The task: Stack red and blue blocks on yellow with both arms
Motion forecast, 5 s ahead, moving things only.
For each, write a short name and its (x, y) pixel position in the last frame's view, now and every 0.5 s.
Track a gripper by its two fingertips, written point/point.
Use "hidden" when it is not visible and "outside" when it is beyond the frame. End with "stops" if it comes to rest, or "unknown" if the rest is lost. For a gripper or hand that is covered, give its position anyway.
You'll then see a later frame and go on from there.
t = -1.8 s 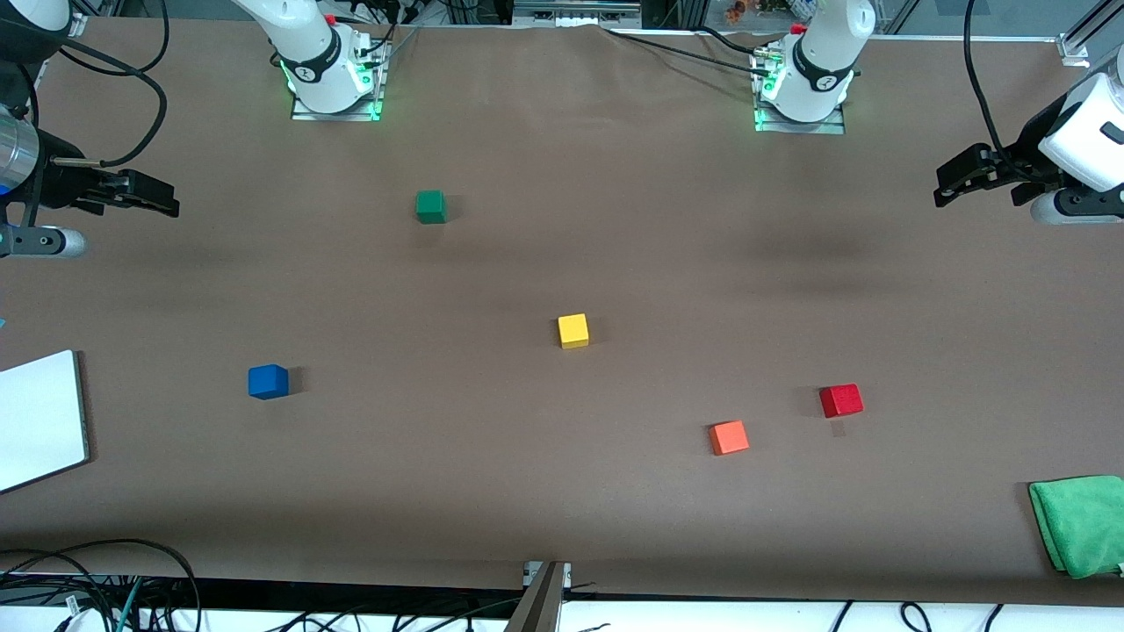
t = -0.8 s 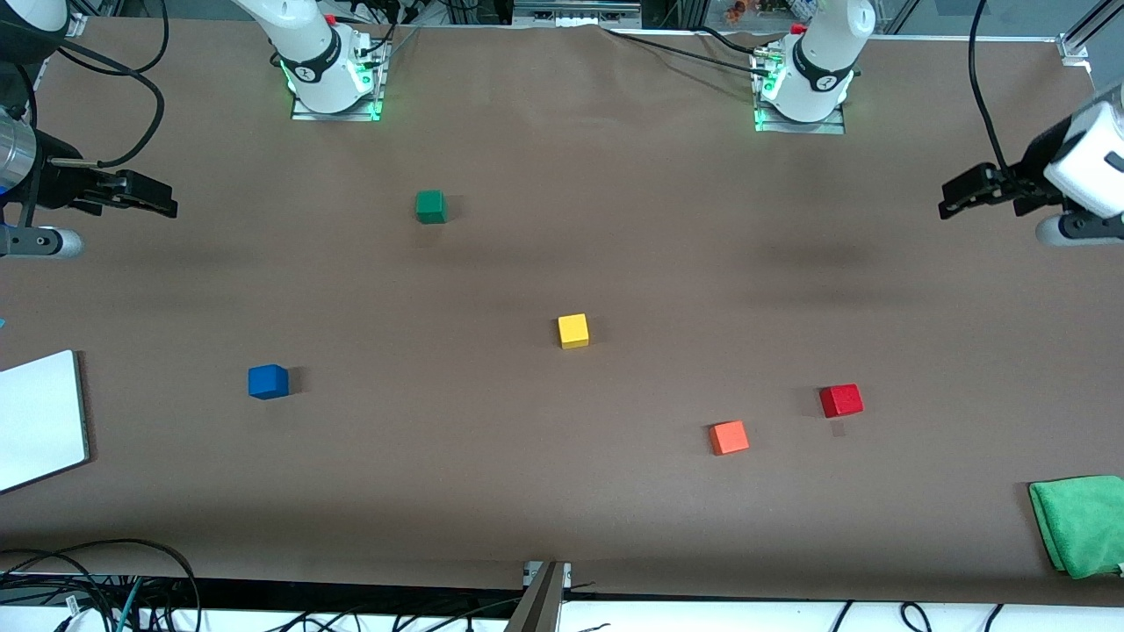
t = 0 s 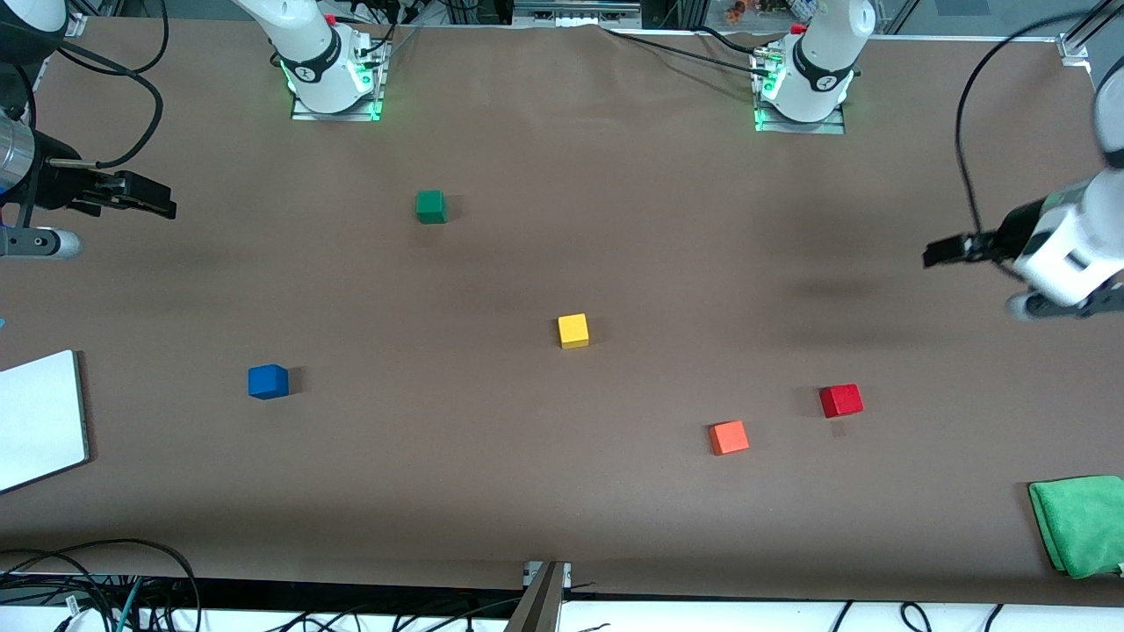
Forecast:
red block: (841, 400) (841, 400) (841, 400) (837, 403) (836, 404) (745, 386) hidden hidden hidden hidden hidden
robot's left gripper: (925, 263)/(987, 257) (847, 363)/(896, 357) (826, 395)/(869, 384) (812, 400)/(850, 392) (821, 400)/(848, 396) (741, 380)/(770, 383) (604, 327)/(632, 336) (576, 316)/(603, 321) (556, 316)/(583, 318) stops
robot's right gripper: (102, 209)/(170, 212) (102, 210)/(171, 213) (105, 220)/(173, 223) (130, 264)/(194, 266) (173, 315)/(231, 317) (211, 363)/(264, 365) (220, 378)/(269, 381) (232, 382)/(279, 384) (245, 378)/(281, 378) (251, 380)/(278, 379) (243, 392)/(272, 392)

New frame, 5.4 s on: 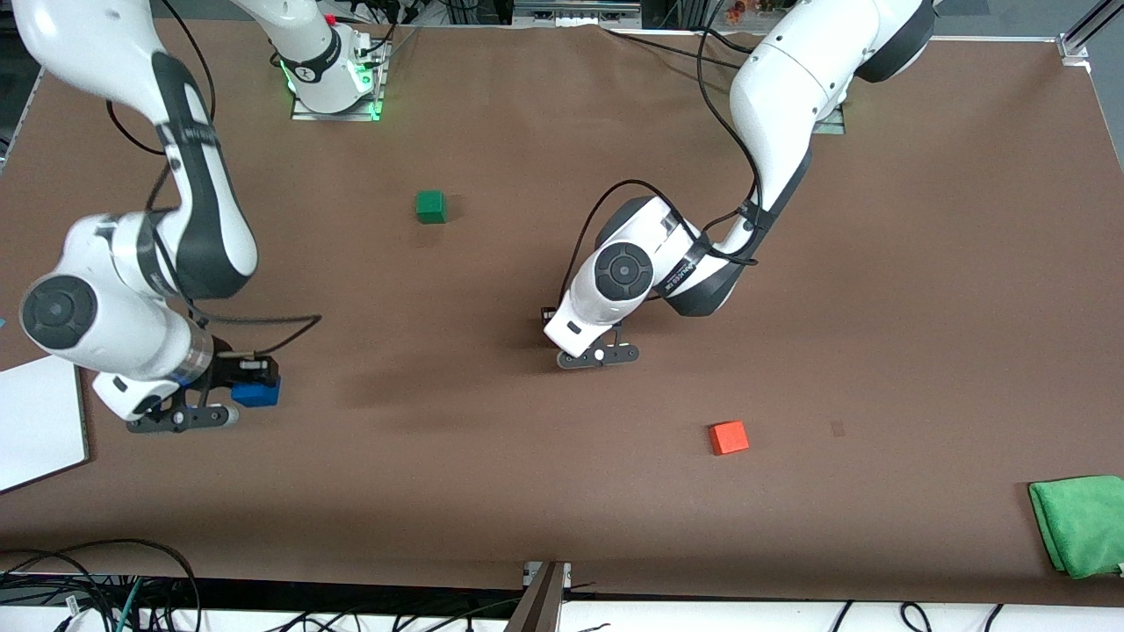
blue block: (255, 388) (236, 328) (281, 324) (328, 323) (445, 338) (534, 331) (567, 327) stops
robot's left gripper: (559, 322)/(586, 320) (557, 322)/(589, 318) (559, 309)/(608, 301) (689, 270)/(751, 258) (905, 256)/(973, 245) (914, 241)/(981, 231) (916, 221)/(983, 213) (920, 224)/(987, 215) (926, 225)/(993, 218) (981, 214)/(1051, 204) (969, 218)/(1039, 209)
robot's right gripper: (237, 383)/(269, 380) (215, 320)/(252, 317) (227, 312)/(264, 311) (309, 314)/(345, 315) (430, 329)/(464, 333) (519, 331)/(551, 333) (549, 329)/(580, 329) (558, 327)/(589, 327) stops

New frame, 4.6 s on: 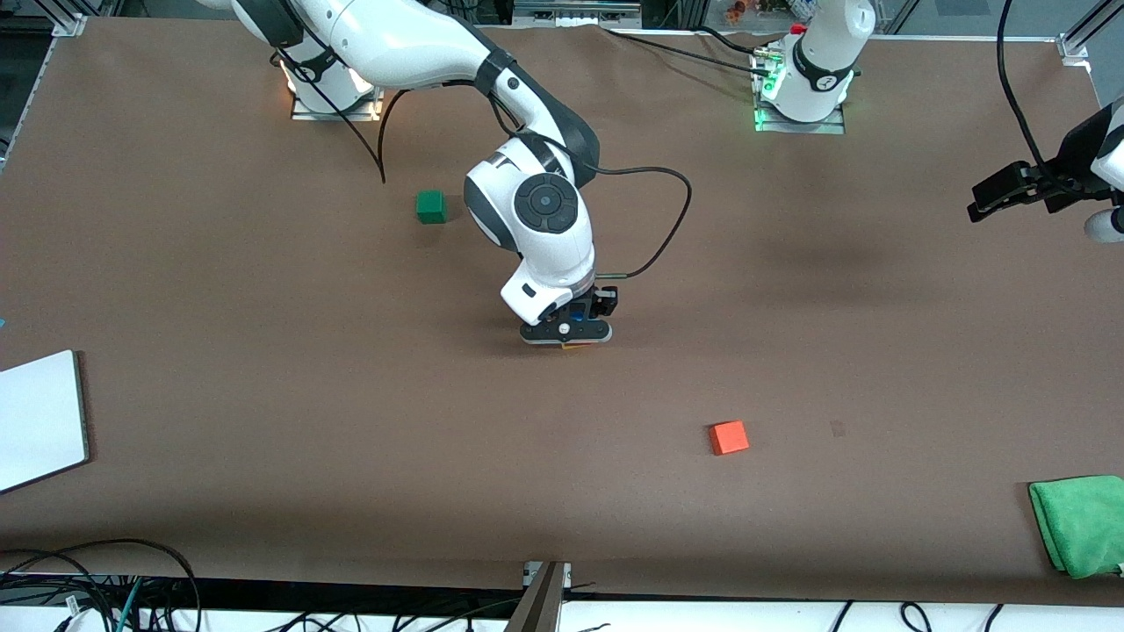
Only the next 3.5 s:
robot's right gripper: (561, 320)/(591, 320) (560, 320)/(590, 320) (559, 322)/(589, 322) (546, 316)/(597, 316) (473, 300)/(532, 294) (300, 325)/(365, 312) (169, 270)/(238, 267) (102, 212)/(172, 215)

